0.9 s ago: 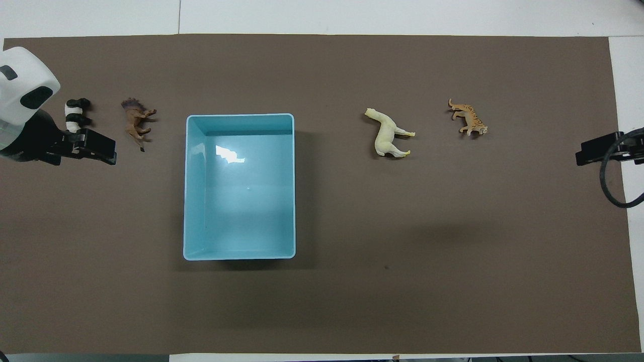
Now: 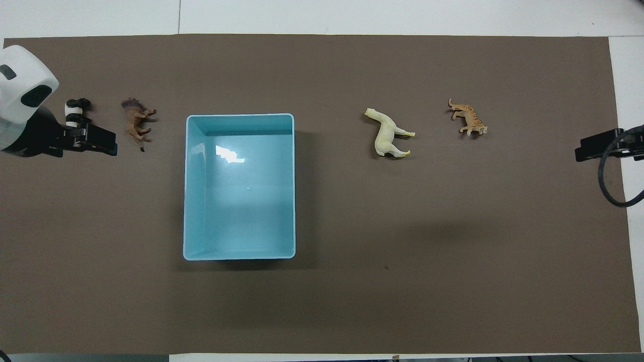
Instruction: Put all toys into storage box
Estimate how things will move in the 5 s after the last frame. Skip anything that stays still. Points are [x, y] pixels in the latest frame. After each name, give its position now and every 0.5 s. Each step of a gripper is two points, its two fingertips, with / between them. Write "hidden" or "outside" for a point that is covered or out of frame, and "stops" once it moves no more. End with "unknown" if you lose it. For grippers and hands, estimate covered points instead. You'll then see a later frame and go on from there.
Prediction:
brown toy lion: [137, 122] [137, 122] [137, 122] [134, 118] [140, 118] [202, 154] [272, 202] [276, 209] hidden hidden [277, 218]
cream toy llama: [387, 135] [387, 135] [387, 135] [387, 135] [387, 135] [388, 135] [388, 135] [349, 116] [262, 146] hidden [236, 165]
robot's left gripper: [112, 140]/[63, 142] [150, 122]/[114, 126] [151, 124]/[116, 126] [146, 128]/[125, 130] [140, 118]/[118, 124] [228, 159]/[204, 166] [192, 148]/[150, 157] [83, 109]/[42, 116] [87, 100]/[49, 104] [92, 108]/[56, 112] [82, 109]/[67, 111]
robot's right gripper: [629, 152]/[575, 153] [500, 132]/[454, 133] [429, 137]/[390, 136] [420, 136]/[384, 134] [413, 134]/[379, 133] [405, 135]/[376, 134] [395, 136]/[380, 135] [351, 114]/[333, 111] [247, 157]/[228, 156] [267, 177]/[230, 172] [365, 119]/[324, 117]

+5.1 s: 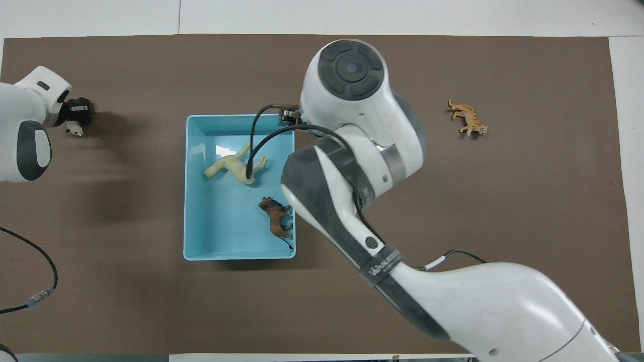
toy panda: [76, 118] [93, 108] [218, 160] [213, 150] stops
orange toy tiger: [468, 119] hidden [468, 119] [468, 119] [451, 118] [355, 109] [247, 138] hidden [255, 173] stops
robot's left gripper: [83, 108]/[67, 110] [130, 106]/[112, 112] [217, 141]/[186, 153] [142, 137]/[94, 153] [124, 174]/[71, 182] [113, 189]/[62, 196] [124, 191]/[74, 195] [128, 190]/[79, 192] [126, 180]/[76, 182] [128, 180]/[78, 181] [124, 177]/[73, 178]
robot's right gripper: [384, 113]/[343, 114] [473, 100]/[439, 112] [482, 111]/[452, 126] [478, 115]/[460, 124] [458, 116]/[448, 121] [314, 120]/[300, 122] [259, 161]/[239, 164] [291, 142]/[248, 138] [486, 67]/[442, 70] [576, 110]/[531, 112] [607, 152]/[555, 154]

